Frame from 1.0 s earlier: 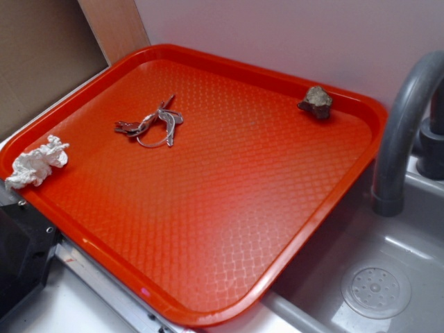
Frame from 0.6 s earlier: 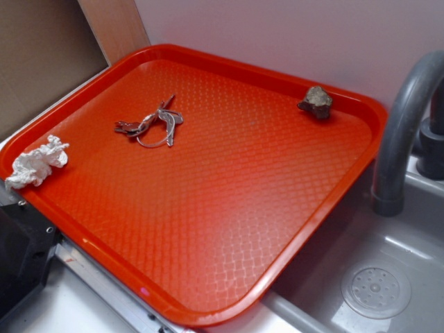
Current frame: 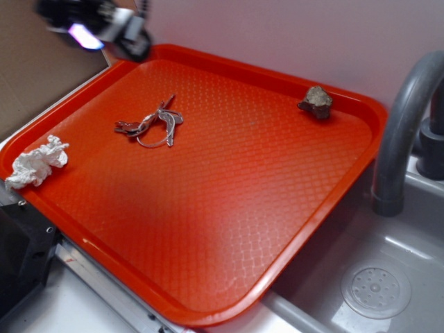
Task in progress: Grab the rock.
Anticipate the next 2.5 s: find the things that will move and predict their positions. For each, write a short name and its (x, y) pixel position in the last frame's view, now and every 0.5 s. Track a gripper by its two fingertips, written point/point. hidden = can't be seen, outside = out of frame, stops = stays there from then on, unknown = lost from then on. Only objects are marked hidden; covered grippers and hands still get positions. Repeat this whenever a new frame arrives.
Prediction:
robot's right gripper: (105, 44)/(141, 51) (240, 82)/(279, 99) (314, 99)/(349, 120) (326, 106)/(354, 125) (312, 105)/(338, 126) (219, 68)/(245, 89)

